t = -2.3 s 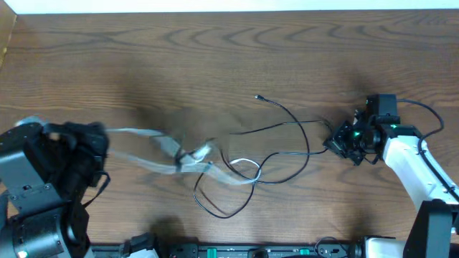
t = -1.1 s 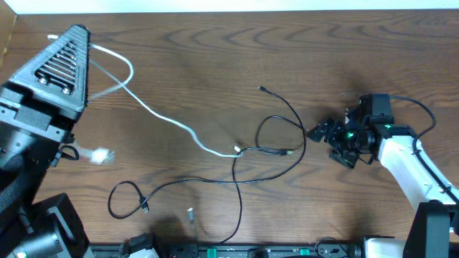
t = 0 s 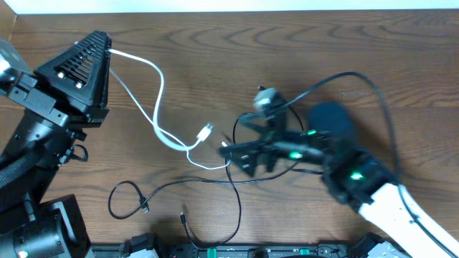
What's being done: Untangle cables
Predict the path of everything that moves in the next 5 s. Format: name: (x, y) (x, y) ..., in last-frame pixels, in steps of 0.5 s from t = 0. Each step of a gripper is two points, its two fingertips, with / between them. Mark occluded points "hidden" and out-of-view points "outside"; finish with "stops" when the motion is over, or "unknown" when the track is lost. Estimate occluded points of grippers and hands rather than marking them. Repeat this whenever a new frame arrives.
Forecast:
white cable: (158, 116) (149, 109) (151, 111) (160, 119) (173, 131) (181, 139) (182, 137) stops
robot's left gripper: (105, 37)/(104, 36) (107, 38)/(106, 37) (113, 44)/(112, 44) (106, 76)/(106, 74) (111, 99)/(117, 83) (150, 101)/(154, 88) (171, 111)/(174, 100) (181, 116)/(184, 107) (180, 116)/(184, 108) (182, 117)/(186, 108) (184, 116)/(187, 109)
robot's right gripper: (221, 150)/(238, 122) (171, 162)/(189, 129) (173, 148)/(173, 148) (176, 150)/(176, 150) (177, 149)/(177, 149) (184, 144)/(184, 144) (179, 134)/(179, 134) (178, 132)/(178, 132) (181, 129)/(181, 129) (179, 130)/(179, 130) (178, 133)/(178, 133)

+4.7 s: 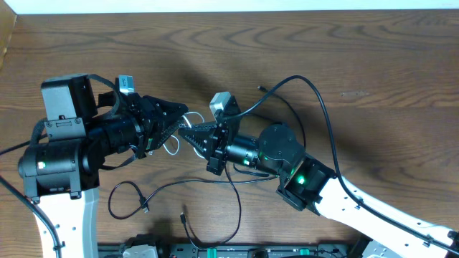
white cable: (184, 136) (186, 135) (182, 131) (180, 111) (183, 64) (187, 67) (191, 70) (191, 73) (190, 76) (191, 82) (193, 86)
short black cable: (237, 178) (237, 178) (237, 178) (229, 170) (209, 149) (204, 153) (199, 156) (196, 159) stops
robot's left gripper: (183, 117)/(186, 108) (185, 115)/(187, 110) (185, 114)/(186, 112) (164, 87)/(164, 86) (155, 13)/(154, 12) (171, 18)/(170, 17) (171, 19)/(171, 17) (171, 18)/(170, 17) (174, 25)/(173, 24) stops
robot's right gripper: (179, 131)/(179, 131) (178, 135)/(178, 135) (177, 138)/(180, 134) (195, 138)/(219, 120) (236, 132)/(267, 125) (226, 122)/(255, 115) (215, 110)/(237, 111) (227, 145)/(227, 145) (214, 131)/(238, 120) (200, 158)/(217, 129) (209, 137)/(209, 137)

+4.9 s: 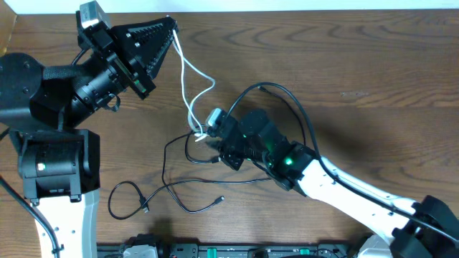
white cable: (193, 87) (196, 77) (164, 61) (123, 46) (136, 62) (133, 49) (114, 31) (89, 38) (82, 46) stops
short black cable: (196, 162) (206, 157) (216, 153) (225, 151) stops
robot's left gripper: (173, 25)/(172, 23) (173, 24)/(172, 22) outside outside (131, 33)/(132, 32) (112, 10)/(114, 10) outside (48, 65)/(71, 46) (21, 45)/(51, 23) (163, 107)/(186, 94) (214, 147)/(244, 139)
robot's right gripper: (207, 141)/(211, 134) (232, 135)/(232, 135) (242, 135)/(242, 135) (239, 146)/(261, 137) (237, 153)/(269, 139) (239, 155)/(270, 141) (240, 156)/(271, 142) (239, 155)/(271, 141) (235, 156)/(267, 146) (254, 144)/(289, 136) (323, 132)/(362, 141)

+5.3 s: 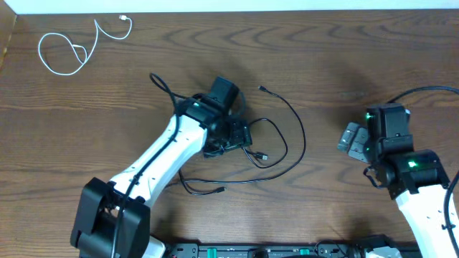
short black cable: (228, 151) (228, 151) (228, 151) (228, 151) (229, 151) (229, 150) (229, 150) (229, 150) (228, 147) (225, 135) (215, 108)
robot's left gripper: (223, 149)/(249, 141) (227, 140)/(247, 132) (228, 142)/(245, 134) (230, 142)/(243, 135) (233, 141)/(243, 136) (233, 139)/(244, 133) (234, 140)/(244, 134) (234, 140)/(244, 135) (238, 138)/(239, 137) (234, 120)/(235, 119) (215, 73)/(217, 73)

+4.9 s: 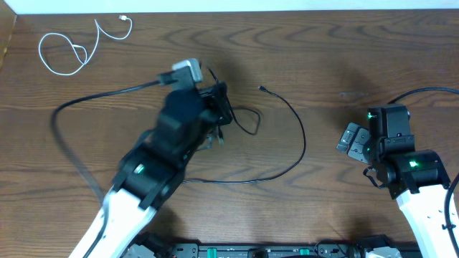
short black cable: (219, 111) (201, 97) (136, 90) (79, 111) (32, 147) (31, 137) (33, 134) (35, 136) (36, 139) stops
robot's left gripper: (221, 82)/(222, 82) (179, 67)/(180, 67) (135, 56)/(136, 55) (17, 79)/(18, 78) outside (23, 102)/(24, 101) (31, 111)/(40, 105) (33, 123)/(50, 112) (25, 137)/(38, 112) (19, 153)/(30, 127) (35, 150)/(43, 138)

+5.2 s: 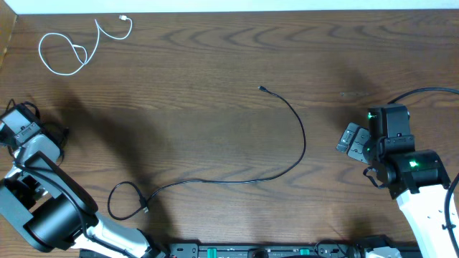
robot's left gripper: (29, 157)/(37, 145) (15, 181)/(35, 152) (20, 158)/(41, 128) (42, 138)/(63, 110) (112, 121)/(130, 98) (191, 137)/(212, 121) (199, 159)/(229, 160) (208, 172)/(234, 182) (208, 172)/(233, 183) (203, 180)/(225, 190) (216, 183)/(217, 184)

